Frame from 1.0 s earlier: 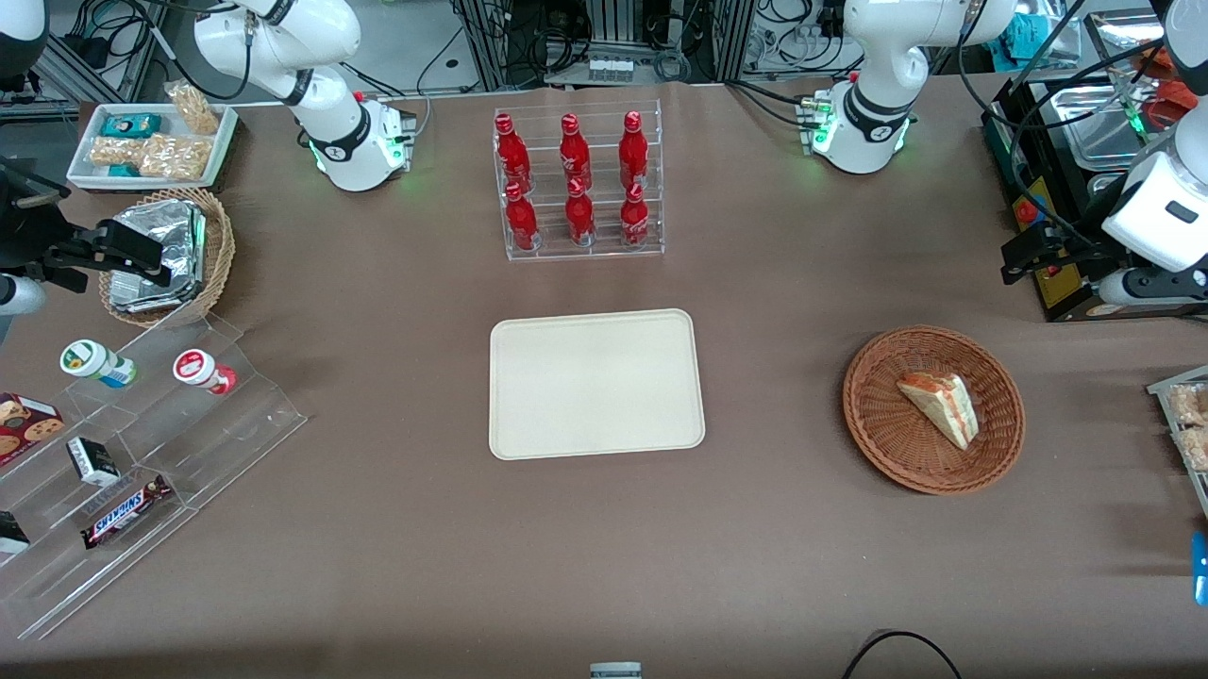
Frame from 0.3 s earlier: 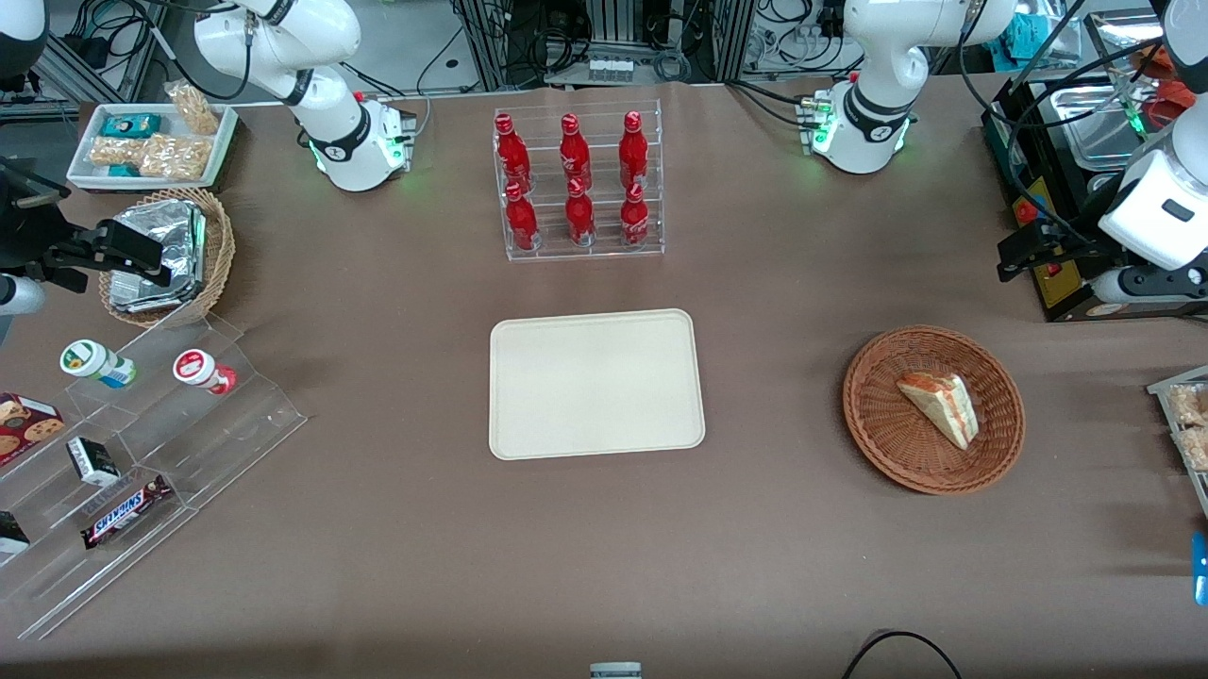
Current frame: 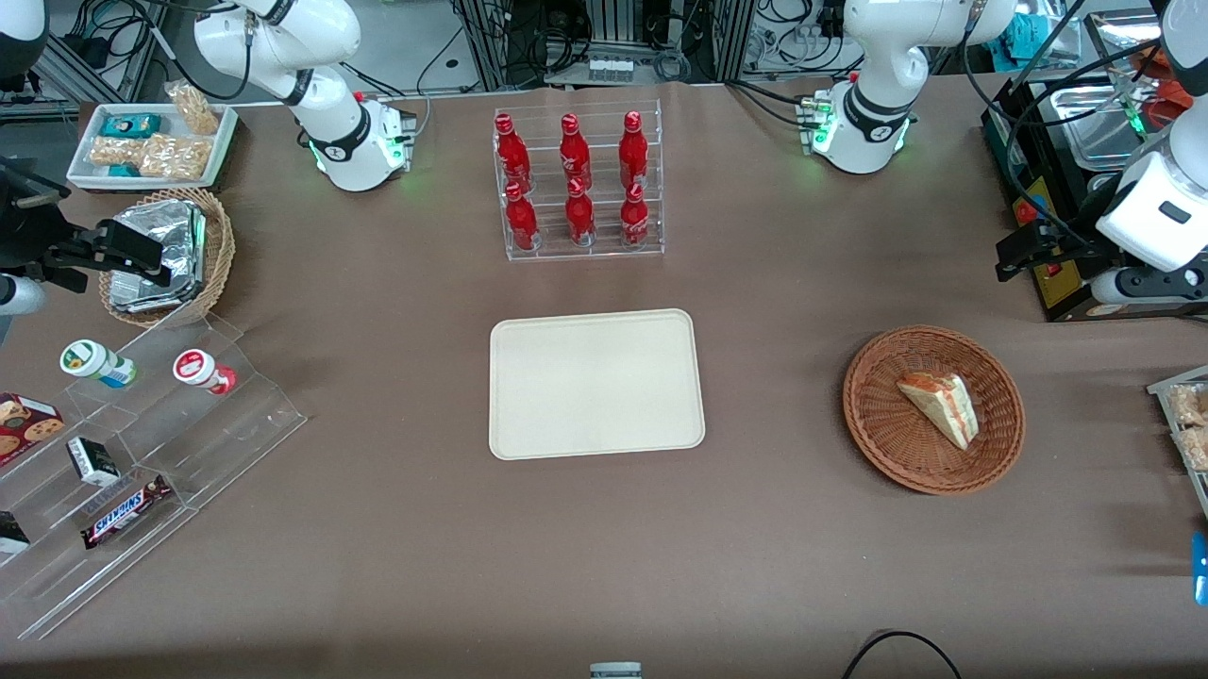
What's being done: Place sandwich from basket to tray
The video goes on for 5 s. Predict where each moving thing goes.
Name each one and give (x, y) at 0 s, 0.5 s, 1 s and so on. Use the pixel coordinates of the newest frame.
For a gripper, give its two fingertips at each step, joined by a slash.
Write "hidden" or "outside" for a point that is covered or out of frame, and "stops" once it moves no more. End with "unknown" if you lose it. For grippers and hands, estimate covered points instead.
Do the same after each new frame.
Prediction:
triangular sandwich: (942, 407) (942, 407) (942, 407) (942, 407) (942, 407) (931, 397) (861, 394) (715, 396) (611, 385) (591, 376) (589, 375)
gripper: (1002, 275)/(1078, 272) (1000, 287)/(1071, 281) (955, 366)/(1013, 359) (944, 399)/(987, 372) (932, 413)/(961, 377) (935, 395)/(947, 381) (867, 378)/(875, 376) (715, 367)/(723, 366) (610, 360)/(618, 358) (585, 354)/(593, 353) (567, 357)/(602, 349)

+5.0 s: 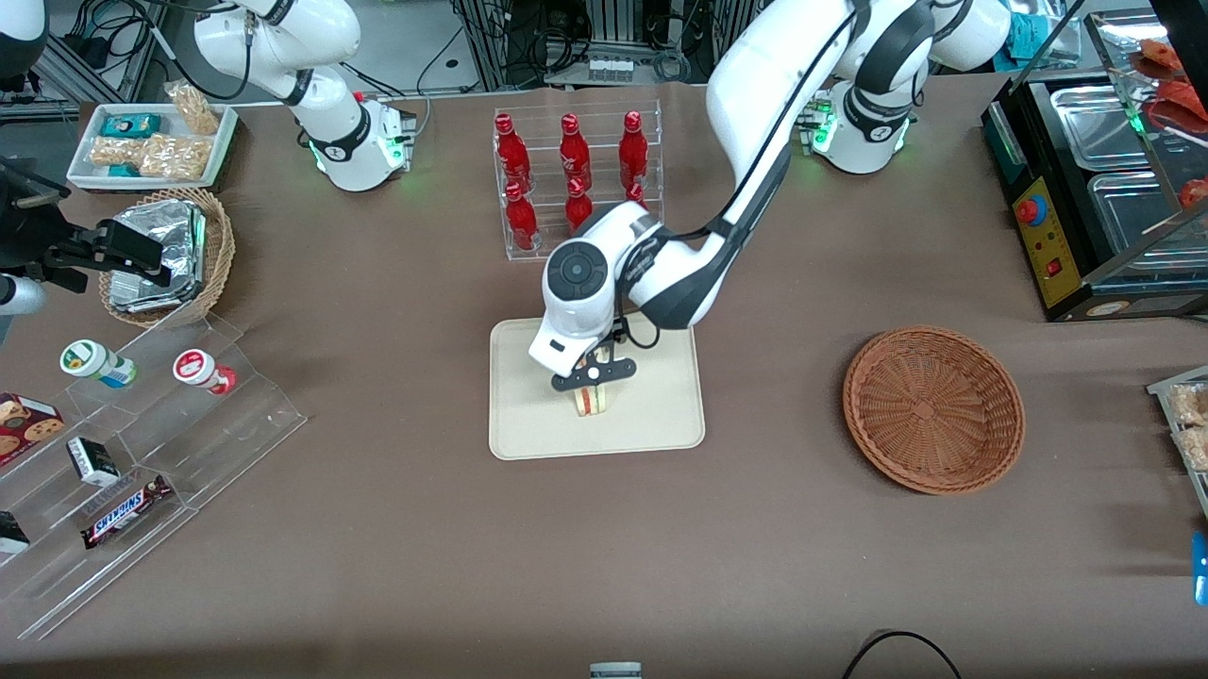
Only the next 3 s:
gripper: (567, 355)/(604, 347) (622, 333)/(678, 318) (723, 341)/(782, 326) (837, 314)/(902, 308) (955, 274)/(1028, 278) (1014, 274)/(1093, 277) unknown

